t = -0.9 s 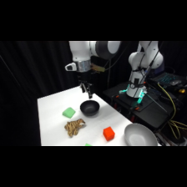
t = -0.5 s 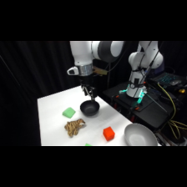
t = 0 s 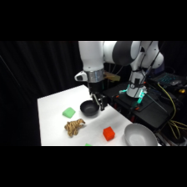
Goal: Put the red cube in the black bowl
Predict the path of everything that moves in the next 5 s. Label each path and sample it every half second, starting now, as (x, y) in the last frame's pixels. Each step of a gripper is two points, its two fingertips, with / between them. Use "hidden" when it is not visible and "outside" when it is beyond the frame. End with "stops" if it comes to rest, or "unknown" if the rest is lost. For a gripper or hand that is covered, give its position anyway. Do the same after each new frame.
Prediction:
red cube: (109, 134) (109, 134) (109, 134) (109, 134) (109, 134) (108, 132) (107, 129) (105, 122) (95, 110) (91, 104) (90, 106)
black robot gripper: (103, 110)/(94, 102) (112, 121)/(103, 110) (112, 129)/(103, 118) (112, 134)/(104, 123) (113, 138)/(105, 127) (112, 137)/(105, 127) (111, 134)/(105, 126) (108, 127)/(104, 120) (97, 112)/(94, 107) (92, 106)/(90, 101) (90, 108)/(89, 103)

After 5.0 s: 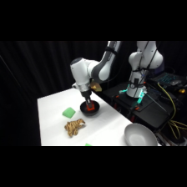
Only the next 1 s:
black robot gripper: (90, 108)/(89, 103) (88, 110)/(87, 102) (86, 94)/(84, 88)

